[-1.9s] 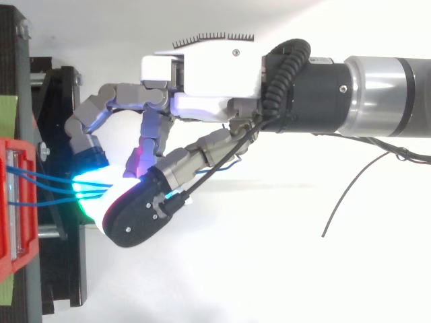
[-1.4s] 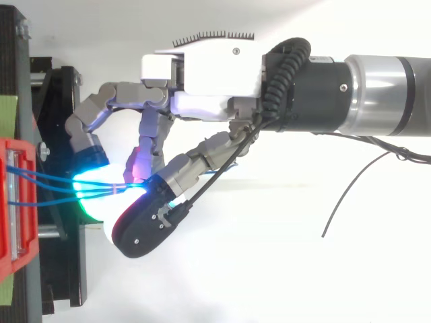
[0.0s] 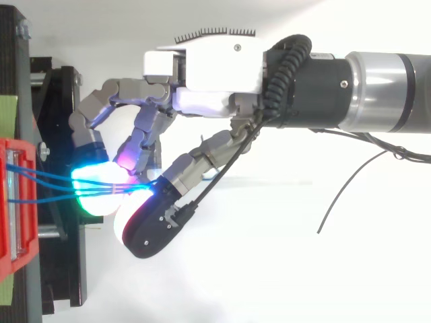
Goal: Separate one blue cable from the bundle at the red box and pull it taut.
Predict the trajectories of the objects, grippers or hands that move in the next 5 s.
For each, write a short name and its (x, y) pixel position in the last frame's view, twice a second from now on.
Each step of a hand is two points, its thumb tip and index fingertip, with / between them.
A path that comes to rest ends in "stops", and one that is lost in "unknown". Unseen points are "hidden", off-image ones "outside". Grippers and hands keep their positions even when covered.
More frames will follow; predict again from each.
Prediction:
robot hand: (128, 248)/(98, 213) (114, 233)/(96, 213) (100, 219)/(94, 213) (108, 227)/(97, 215) (127, 237)/(106, 211) (111, 207)/(104, 211) (109, 231)/(102, 221) (103, 224)/(99, 218) (96, 217)/(95, 215) (108, 231)/(100, 215) (125, 249)/(106, 215)

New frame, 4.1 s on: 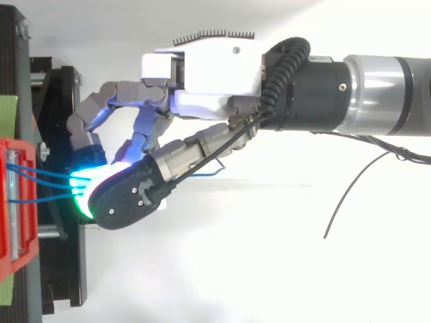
robot hand: (95, 215)/(94, 215) (111, 234)/(101, 215) (128, 253)/(108, 215) (121, 244)/(106, 218) (109, 228)/(102, 221) (111, 233)/(106, 218) (119, 244)/(109, 215) (124, 249)/(110, 219) (101, 218)/(107, 220) (112, 237)/(110, 219) (119, 241)/(110, 220)

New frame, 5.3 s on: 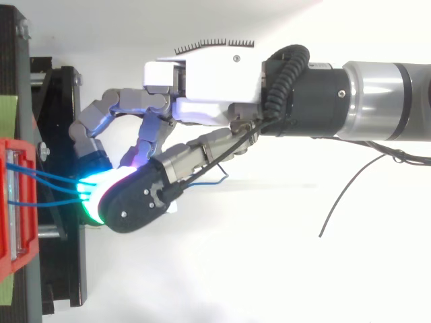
blue cable: (118, 196) (118, 201) (118, 203) (118, 200) (118, 199) (118, 196) (118, 196) (118, 198) (118, 200) (119, 203) (119, 205)
robot hand: (106, 219)/(109, 221) (102, 223)/(109, 220) (105, 225)/(109, 219) (114, 237)/(102, 221) (109, 236)/(101, 219) (119, 245)/(112, 217) (107, 220)/(111, 218) (101, 216)/(110, 217) (104, 219)/(113, 216) (111, 230)/(114, 218) (117, 239)/(115, 217)

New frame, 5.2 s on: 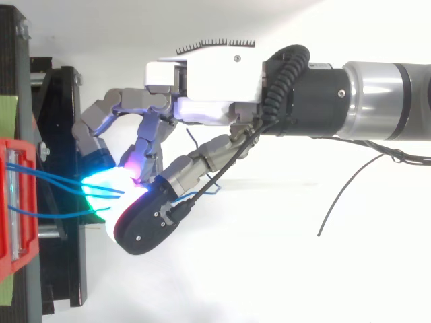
blue cable: (123, 192) (123, 192) (122, 190) (121, 186) (121, 184) (122, 184) (123, 185) (124, 181) (125, 178) stops
blue cable: (119, 197) (119, 197) (119, 195) (119, 192) (119, 191) (119, 191) (120, 193) (121, 190) (122, 188) stops
blue cable: (119, 205) (119, 202) (119, 200) (119, 197) (119, 196) (119, 196) (120, 197) (121, 196) (122, 196) (122, 192) (122, 192)
robot hand: (120, 243)/(115, 217) (135, 254)/(109, 216) (118, 235)/(95, 213) (114, 234)/(97, 211) (113, 229)/(100, 211) (111, 222)/(104, 212) (114, 219)/(113, 213) (119, 223)/(118, 207) (126, 226)/(120, 203) (142, 237)/(123, 201) (140, 234)/(123, 202)

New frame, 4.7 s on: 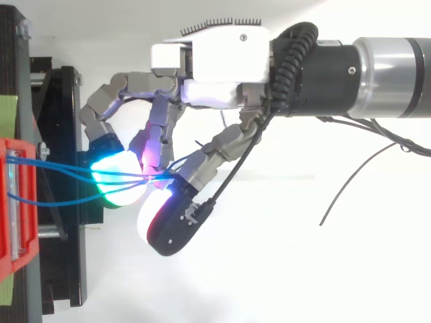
blue cable: (125, 174) (125, 177) (125, 179) stops
blue cable: (122, 183) (122, 187) (122, 189) (122, 188) (122, 193) (122, 193) (122, 198) (121, 206) (120, 214) (119, 219) (120, 218)
blue cable: (122, 189) (122, 193) (122, 197) (122, 196) (122, 200) (122, 199) (122, 203) (122, 207) (121, 211) stops
robot hand: (152, 244)/(125, 201) (132, 228)/(122, 202) (124, 223)/(121, 203) (144, 241)/(123, 205) (131, 227)/(118, 209) (120, 222)/(126, 206) (127, 229)/(126, 206) (132, 234)/(124, 207) (138, 239)/(121, 209) (136, 236)/(117, 210) (126, 223)/(111, 212)

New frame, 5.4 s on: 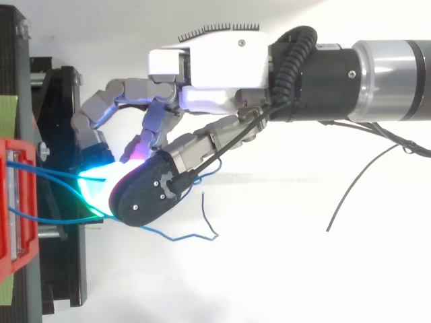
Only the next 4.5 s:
blue cable: (122, 180) (122, 176) (121, 172) (119, 171) (120, 171) (120, 171) (119, 172) stops
robot hand: (117, 212)/(107, 213) (110, 206)/(108, 209) (105, 202)/(109, 205) (106, 201)/(108, 204) (110, 200)/(113, 204) (114, 200)/(116, 204) (113, 202)/(116, 206) (112, 203)/(115, 207) stops

